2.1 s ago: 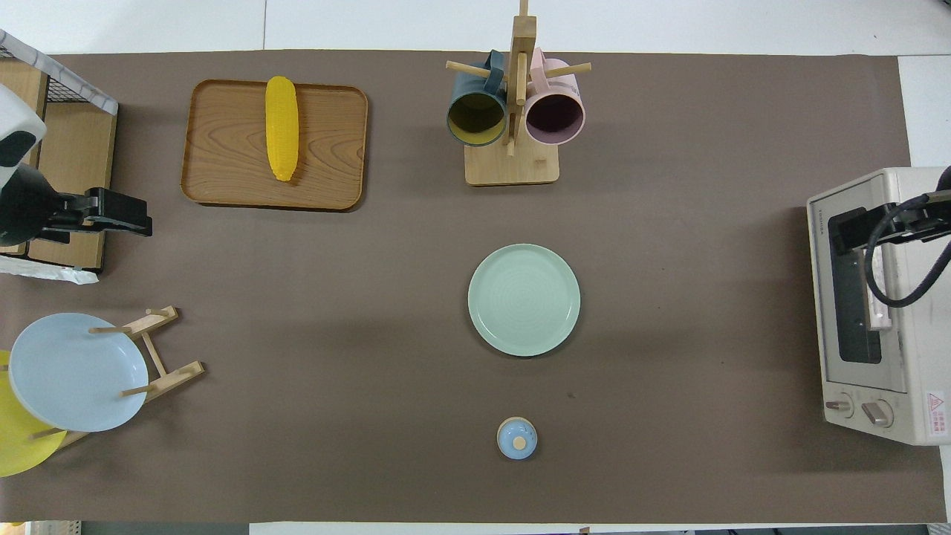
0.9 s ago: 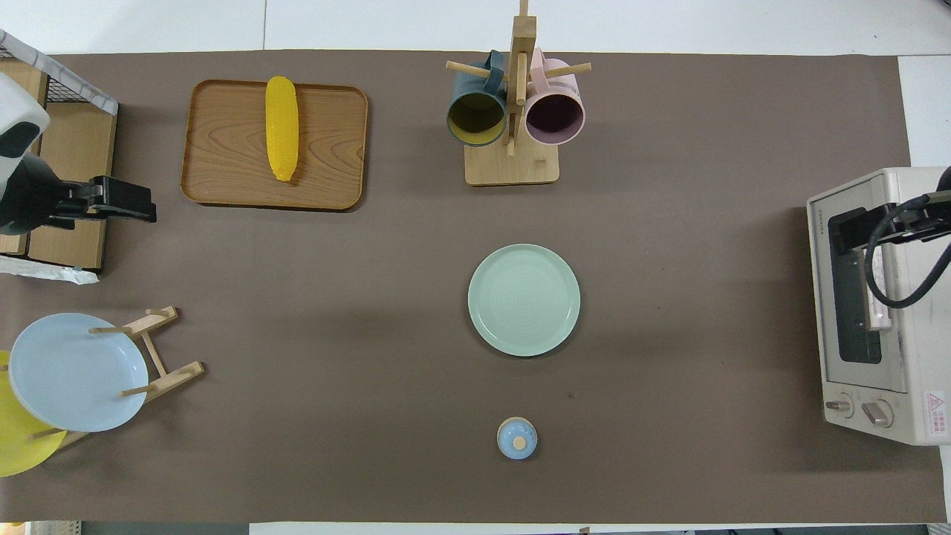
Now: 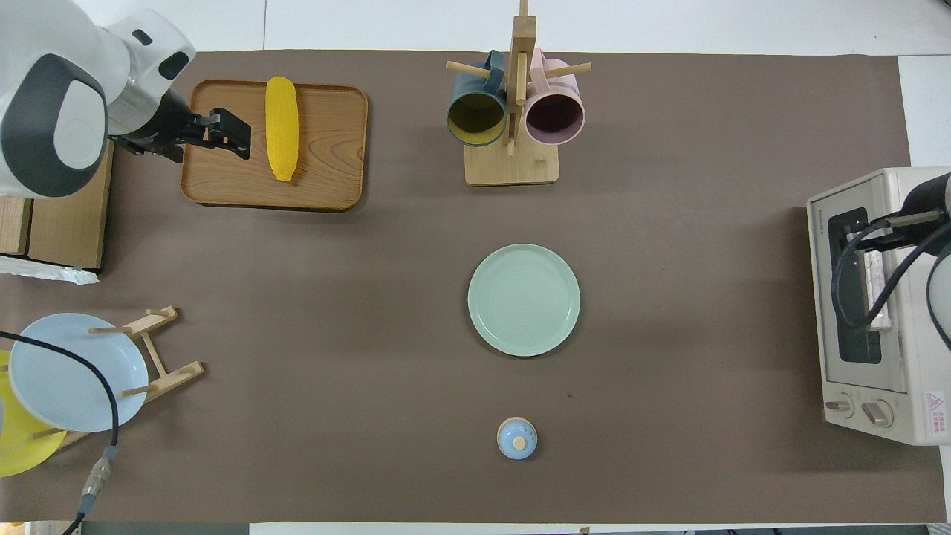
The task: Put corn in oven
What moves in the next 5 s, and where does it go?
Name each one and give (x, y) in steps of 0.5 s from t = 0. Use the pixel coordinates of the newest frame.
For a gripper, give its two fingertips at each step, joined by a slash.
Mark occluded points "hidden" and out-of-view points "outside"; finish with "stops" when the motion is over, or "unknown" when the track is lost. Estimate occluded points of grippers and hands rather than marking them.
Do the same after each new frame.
yellow corn cob: (282, 129) (282, 129) (282, 129) (282, 129) (282, 129) (284, 131) (290, 139) (388, 230) (462, 274) (513, 297) (521, 294)
toaster oven door: (856, 282) (856, 282) (856, 282) (856, 282) (856, 282) (845, 284) (811, 286) (786, 289) (779, 290) (773, 291) (771, 291)
robot's left gripper: (242, 148)/(181, 152) (280, 129)/(226, 132) (286, 117)/(234, 121) (304, 130)/(255, 133) (301, 126)/(260, 129) (298, 129)/(268, 130) (306, 135)/(272, 141) (410, 230)/(374, 238) (504, 288)/(470, 294) (536, 286)/(505, 289) (539, 284)/(507, 283)
robot's right gripper: (845, 245)/(844, 245) (833, 261)/(832, 261) (866, 264)/(866, 264) (881, 270)/(880, 270) (881, 280)/(880, 280) (863, 280)/(862, 280) (789, 281)/(788, 281) (739, 281)/(739, 281) (718, 283)/(718, 283) (710, 288)/(710, 288) (694, 288)/(683, 288)

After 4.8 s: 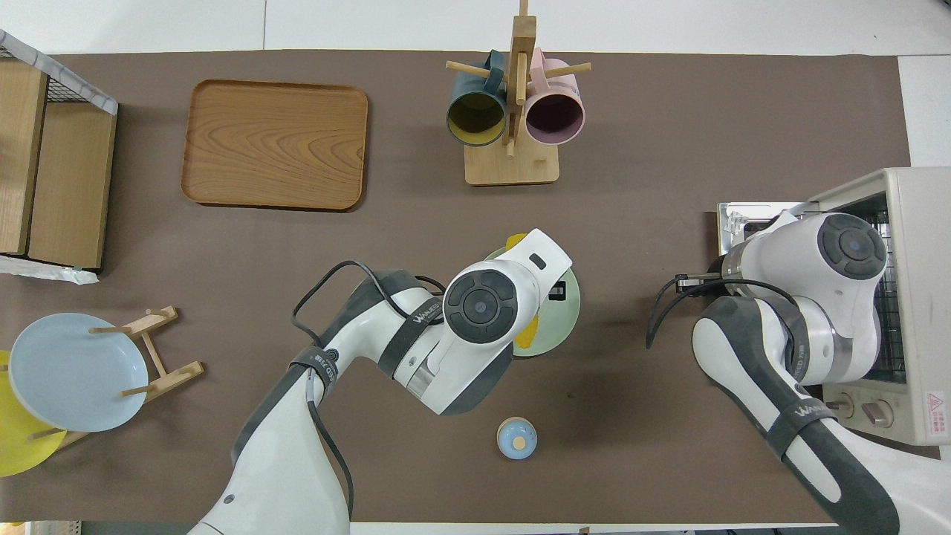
yellow corn cob: (522, 291) (520, 300) (520, 300) (520, 300) (520, 300) (520, 300) (520, 300) (562, 283) hidden hidden hidden
light green plate: (523, 300) (523, 300) (523, 300) (523, 300) (523, 300) (523, 300) (523, 300) (554, 282) hidden hidden hidden
robot's left gripper: (539, 283)/(507, 284) (546, 286)/(494, 285) (492, 264)/(435, 264) (366, 235)/(300, 237) (192, 220)/(118, 221) (132, 240)/(54, 241) (144, 241)/(67, 241) (165, 229)/(86, 227) stops
robot's right gripper: (691, 290)/(690, 290) (716, 287)/(676, 287) (715, 270)/(661, 274) (641, 272)/(584, 274) (506, 286)/(447, 287) (491, 290)/(444, 290) (481, 296)/(462, 296) (488, 283)/(487, 283) (625, 254)/(623, 254) (740, 266)/(739, 266) (779, 277)/(777, 278)

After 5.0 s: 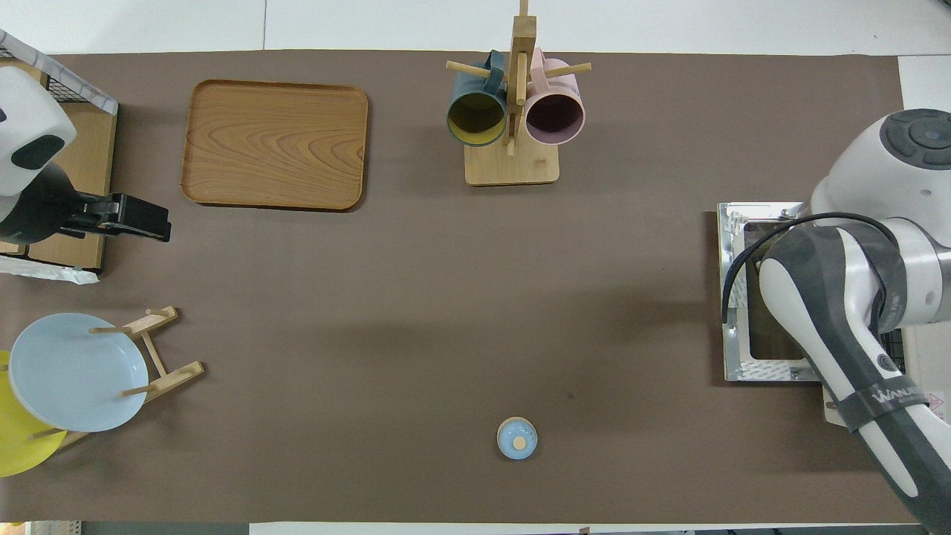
yellow corn cob: hidden hidden hidden (832, 282) hidden hidden (866, 308) (866, 308) (866, 308) hidden hidden
light green plate: hidden (853, 285) (846, 285) (844, 285) hidden hidden (880, 290) (880, 290) (880, 290) (880, 290) hidden
toaster oven door: (771, 291) (771, 291) (771, 291) (771, 291) (771, 291) (771, 291) (771, 291) (771, 291) (773, 291) (797, 287) (828, 285)
robot's right gripper: (782, 279)/(780, 279) (796, 292)/(795, 292) (798, 297)/(793, 298) (810, 293)/(789, 298) (773, 271)/(765, 273) (692, 281)/(691, 281) (699, 282)/(698, 282) (709, 281)/(708, 281) (712, 281)/(711, 282) (767, 275)/(767, 275) (848, 273)/(847, 273)

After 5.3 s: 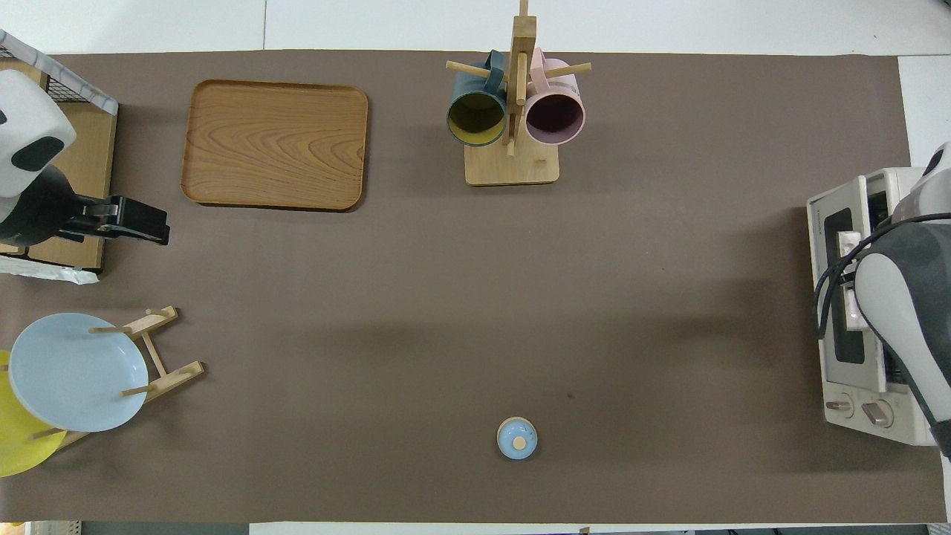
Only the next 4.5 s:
robot's right gripper: (851, 279)/(851, 279) (882, 286)/(881, 287) outside/(897, 279) (947, 254)/(873, 278) (944, 257)/(870, 279) (940, 253)/(864, 274) (928, 248)/(850, 265) (934, 247)/(855, 262) stops

